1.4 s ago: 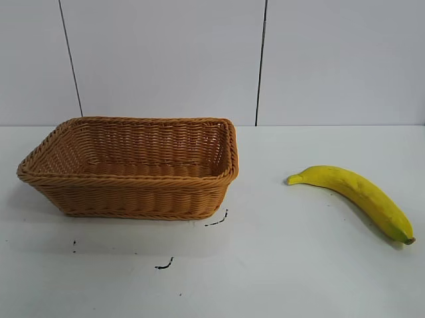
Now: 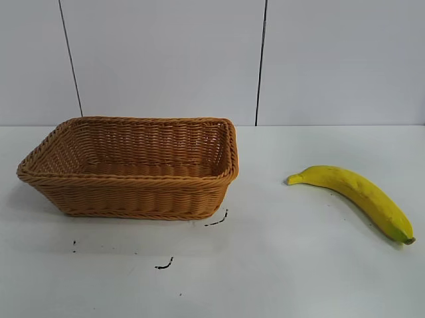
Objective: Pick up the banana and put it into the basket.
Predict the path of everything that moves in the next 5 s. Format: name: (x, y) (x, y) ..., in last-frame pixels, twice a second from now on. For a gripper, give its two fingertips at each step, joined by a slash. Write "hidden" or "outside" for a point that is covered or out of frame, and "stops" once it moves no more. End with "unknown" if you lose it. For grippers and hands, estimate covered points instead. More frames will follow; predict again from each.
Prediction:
yellow banana: (359, 193) (359, 193) (359, 193) (359, 193) (359, 193) (359, 193) (359, 193) (362, 189) (370, 155) (352, 100) (266, 74)
black robot gripper: outside outside outside (367, 122)/(418, 108) (358, 153)/(407, 139) (348, 185)/(396, 171) (344, 203)/(390, 189) (355, 201)/(386, 188) (367, 169)/(390, 157) (348, 114)/(372, 100) (264, 89)/(285, 73)

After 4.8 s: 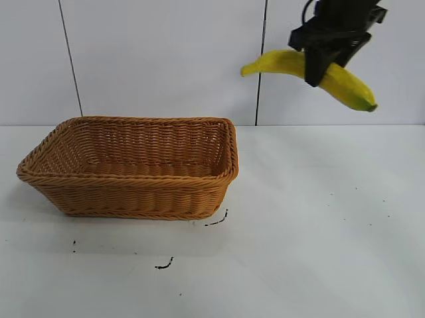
yellow banana: (317, 73) (191, 77) (145, 124) (154, 157) (159, 167) stops
black robot gripper: (312, 87)/(335, 72) (194, 93)/(210, 76) (149, 138)/(160, 122) (144, 157)/(164, 137) (179, 137)/(215, 118) (267, 104)/(314, 93) (326, 86)/(383, 81) (355, 84)/(418, 82) outside outside outside

